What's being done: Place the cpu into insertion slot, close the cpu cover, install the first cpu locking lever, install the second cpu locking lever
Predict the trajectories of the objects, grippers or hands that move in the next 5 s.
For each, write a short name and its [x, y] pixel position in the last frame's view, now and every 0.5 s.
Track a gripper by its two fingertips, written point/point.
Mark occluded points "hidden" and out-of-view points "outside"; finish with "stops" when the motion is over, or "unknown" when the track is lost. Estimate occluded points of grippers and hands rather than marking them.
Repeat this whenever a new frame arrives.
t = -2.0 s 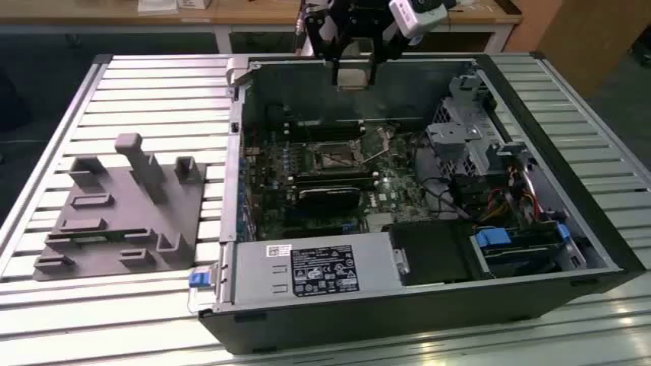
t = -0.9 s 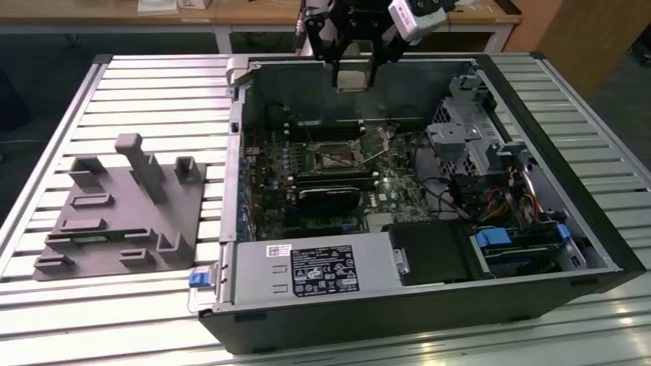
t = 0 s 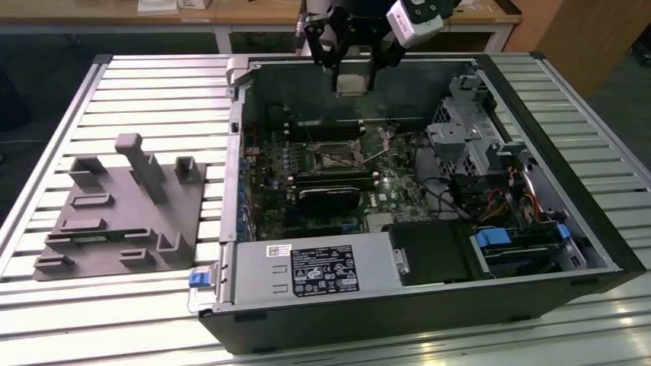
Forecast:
square silver CPU: [351, 84] [349, 89] [347, 93] [345, 98] [344, 103] [342, 108] [340, 113] [339, 117] [338, 120] stops
gripper: [366, 96]/[337, 97] [365, 100]/[336, 100] [361, 105]/[333, 105] [358, 109]/[329, 110] [356, 114]/[328, 115] [355, 118]/[328, 119] [354, 122]/[327, 123] [353, 125]/[327, 126] [352, 128]/[326, 129] stops

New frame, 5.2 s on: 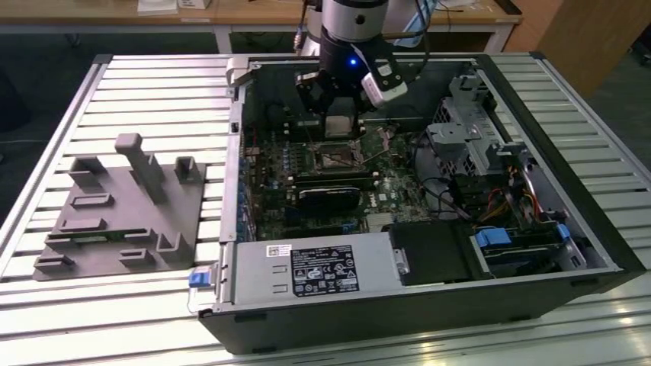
square silver CPU: [338, 125] [339, 127] [340, 130] [341, 132] [342, 134] stops
gripper: [352, 133]/[326, 134] [353, 136]/[328, 137] [355, 139]/[331, 140] [356, 142]/[332, 143] [356, 142]/[332, 143] [356, 143]/[332, 142] [357, 144]/[332, 142] stops

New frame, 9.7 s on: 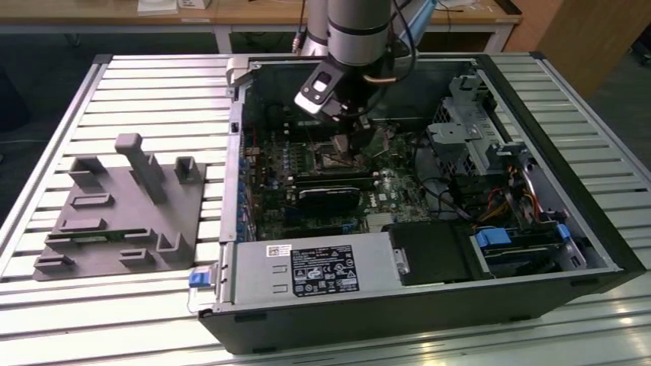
gripper: [353, 159]/[345, 141] [352, 160]/[346, 142] [351, 160]/[347, 142] [350, 161]/[346, 143] [347, 162]/[343, 144] [347, 163]/[343, 145] [346, 164]/[343, 146] stops

